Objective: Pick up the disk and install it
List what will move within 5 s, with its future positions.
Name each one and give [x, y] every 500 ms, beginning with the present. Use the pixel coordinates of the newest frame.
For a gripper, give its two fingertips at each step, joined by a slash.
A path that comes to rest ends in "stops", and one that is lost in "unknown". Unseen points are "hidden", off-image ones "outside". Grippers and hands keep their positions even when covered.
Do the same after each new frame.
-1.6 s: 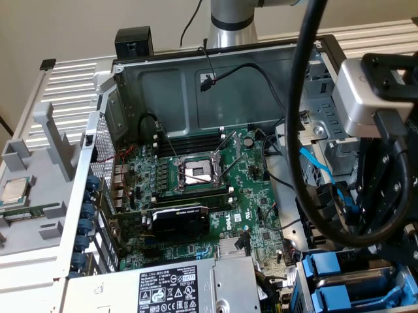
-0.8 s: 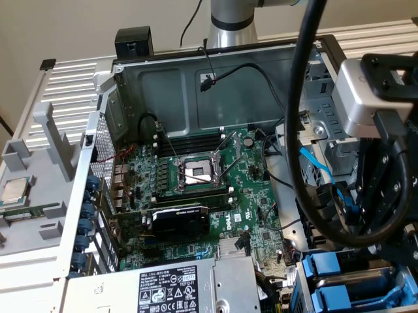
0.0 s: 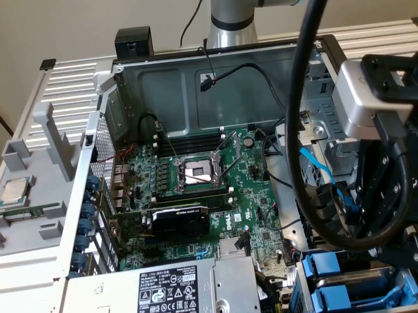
black robot gripper: [361, 263]/[357, 256] [364, 262]/[359, 249] [368, 260]/[361, 242] [373, 254]/[365, 232] [380, 241]/[370, 218] [387, 228]/[376, 204] [392, 217]/[380, 191] [390, 210]/[377, 186] [387, 204]/[375, 180] [385, 198]/[373, 175] [382, 192]/[370, 170]

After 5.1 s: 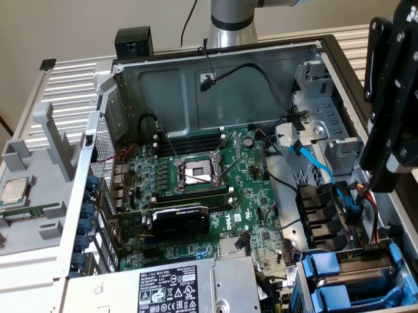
black robot gripper: [381, 191]/[369, 169] [378, 189]/[367, 167] [377, 188]/[366, 166] [374, 188]/[364, 167] [369, 194]/[359, 173] [363, 199]/[353, 178] [358, 205]/[348, 184] [355, 211]/[345, 190] [355, 218]/[346, 195] [355, 223]/[346, 199] [356, 224]/[347, 201]

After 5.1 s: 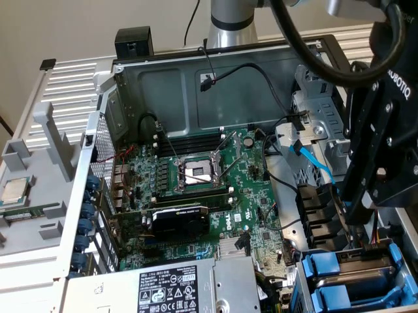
black robot gripper: [356, 224]/[347, 201] [354, 225]/[345, 202] [352, 225]/[343, 202] [352, 225]/[343, 203] [351, 225]/[342, 203] [350, 225]/[342, 203] [350, 225]/[342, 203] [350, 225]/[342, 203] [349, 223]/[343, 207] stops

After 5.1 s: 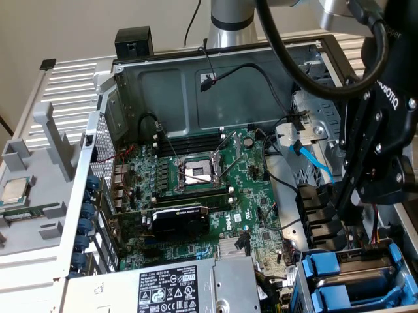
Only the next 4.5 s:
black robot gripper: [348, 222]/[344, 210] [348, 222]/[344, 210] [348, 221]/[344, 209] [349, 219]/[344, 208] [350, 222]/[345, 211] [351, 225]/[346, 214] [351, 228]/[347, 217] stops

